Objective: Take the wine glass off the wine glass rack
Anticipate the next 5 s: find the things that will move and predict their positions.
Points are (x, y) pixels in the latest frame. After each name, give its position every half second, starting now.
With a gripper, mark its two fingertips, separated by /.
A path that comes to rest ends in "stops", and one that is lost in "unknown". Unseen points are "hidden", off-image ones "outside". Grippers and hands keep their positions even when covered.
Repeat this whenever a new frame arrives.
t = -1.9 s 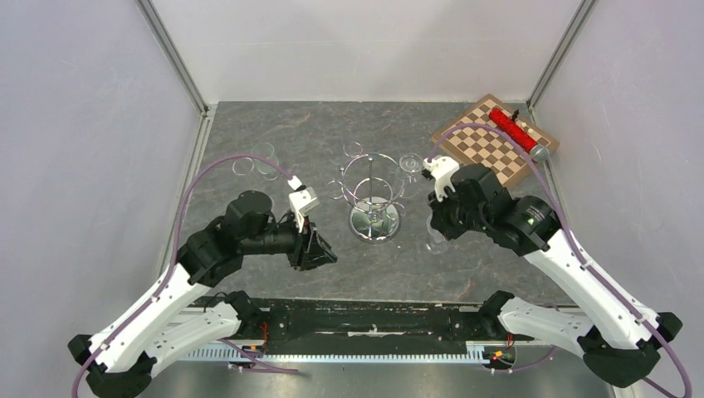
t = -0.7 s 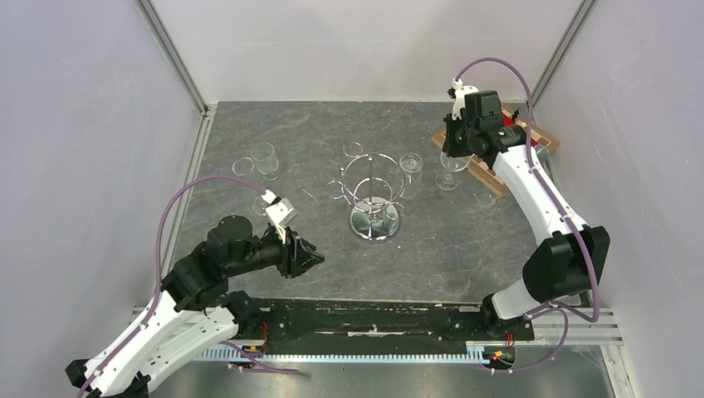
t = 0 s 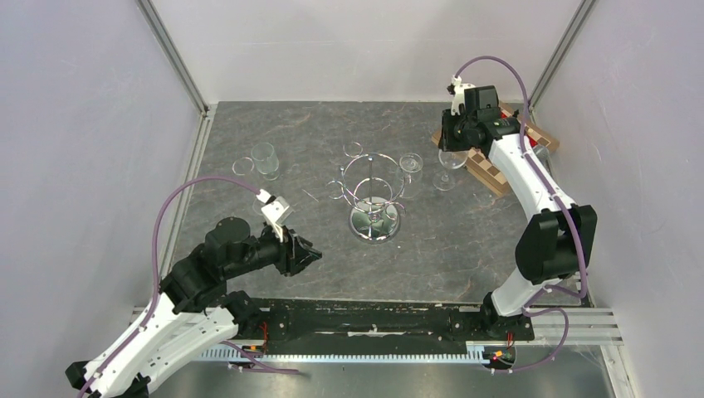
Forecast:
robot's right gripper: (441, 145)/(447, 144) (443, 118)/(460, 117) (424, 143)/(440, 142) (412, 157)/(426, 158) (409, 156)/(419, 157) (409, 157)/(415, 158) (406, 158)/(410, 159) (405, 163)/(408, 163) (405, 164)/(405, 164) (409, 165)/(409, 165) (415, 165)/(415, 165)

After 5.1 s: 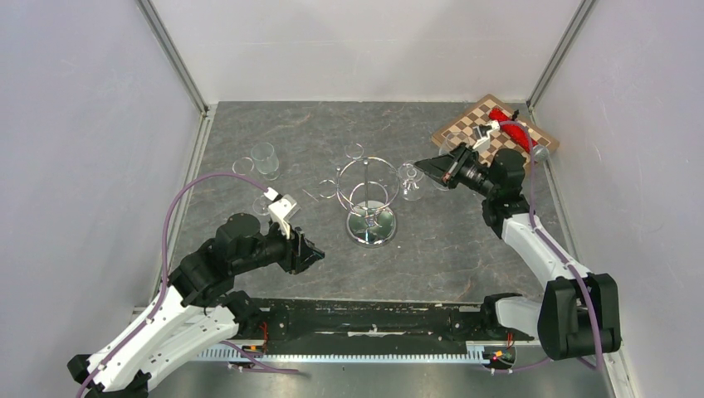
clear ribbed wine glass: (411, 181) (421, 175) (430, 181) (427, 211) (417, 239) (396, 258) (363, 266) (338, 256) (334, 258) (333, 254) (332, 252)
robot's left gripper: (315, 245)/(324, 253) (315, 245)/(324, 253) (314, 244)/(325, 253) (317, 244)/(330, 252) (323, 248)/(335, 251) (330, 257)/(340, 255) (328, 265)/(337, 261) (325, 273)/(333, 267) (325, 275)/(333, 267) (328, 274)/(335, 265) (332, 270)/(335, 266)
robot's right gripper: (416, 164)/(416, 164) (427, 157)/(427, 157) (436, 166)/(437, 166) (430, 200)/(430, 200) (417, 233)/(418, 233) (393, 260)/(393, 260) (354, 278)/(354, 278) (334, 278)/(335, 277) (328, 279)/(328, 279) (320, 275)/(320, 275) (321, 274)/(321, 273)

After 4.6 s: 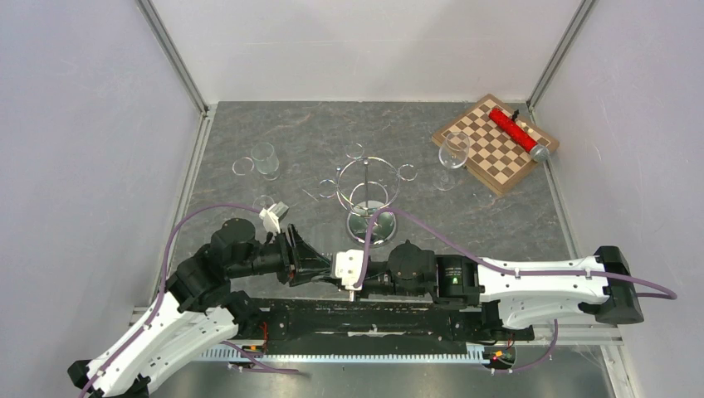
clear ribbed wine glass: (332, 253) (332, 251) (332, 247) (335, 243) (338, 240) (338, 240) (338, 242) (339, 259) (335, 280) (332, 295) (327, 301)
robot's left gripper: (329, 273)/(335, 265) (332, 270)/(335, 266) (334, 269)/(337, 265) (336, 265)/(338, 262) (338, 260)/(339, 258) (338, 261)/(338, 260) (337, 263)/(338, 262) (337, 277)/(337, 276) (327, 297)/(327, 298) (320, 311)/(320, 312) (314, 317)/(313, 319)
robot's right gripper: (319, 274)/(319, 274) (321, 274)/(322, 273) (322, 273)/(322, 273) (325, 271)/(325, 271) (330, 266)/(330, 265) (330, 269)/(332, 259) (337, 272)/(340, 254) (348, 266)/(353, 244) (371, 280)/(373, 253) (366, 314)/(361, 286) (357, 316)/(352, 290)

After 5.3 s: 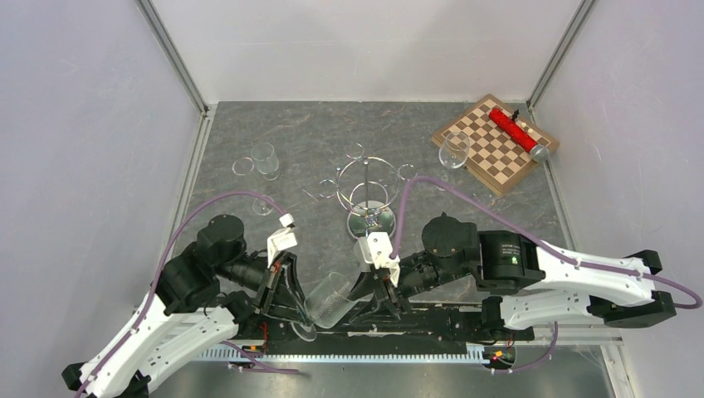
clear ribbed wine glass: (326, 305) (322, 308) (323, 311) (348, 306) (388, 273) (430, 242) (454, 217) (454, 200) stops
robot's left gripper: (313, 318)/(313, 319) (311, 321)/(310, 323) (312, 318)/(309, 325) (319, 294)/(318, 310) (323, 282)/(326, 298) (320, 283)/(322, 301) stops
robot's right gripper: (350, 319)/(345, 301) (341, 318)/(338, 309) (339, 318)/(339, 317) (364, 314)/(364, 314) (394, 276)/(394, 275) (433, 235)/(433, 235) (448, 217)/(448, 217) (448, 198)/(448, 197) (448, 200)/(448, 199) (448, 202)/(448, 202) (442, 186)/(453, 182)

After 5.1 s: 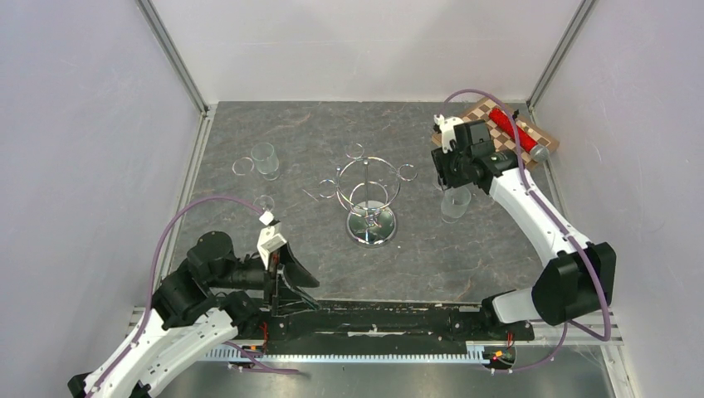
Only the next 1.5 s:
robot's left gripper: (320, 284)/(321, 303) (320, 274)/(325, 292) (305, 241)/(321, 252) (281, 218)/(304, 222)
robot's right gripper: (442, 181)/(454, 177) (444, 173)/(478, 163) (448, 183)/(483, 180) (454, 185)/(489, 185)

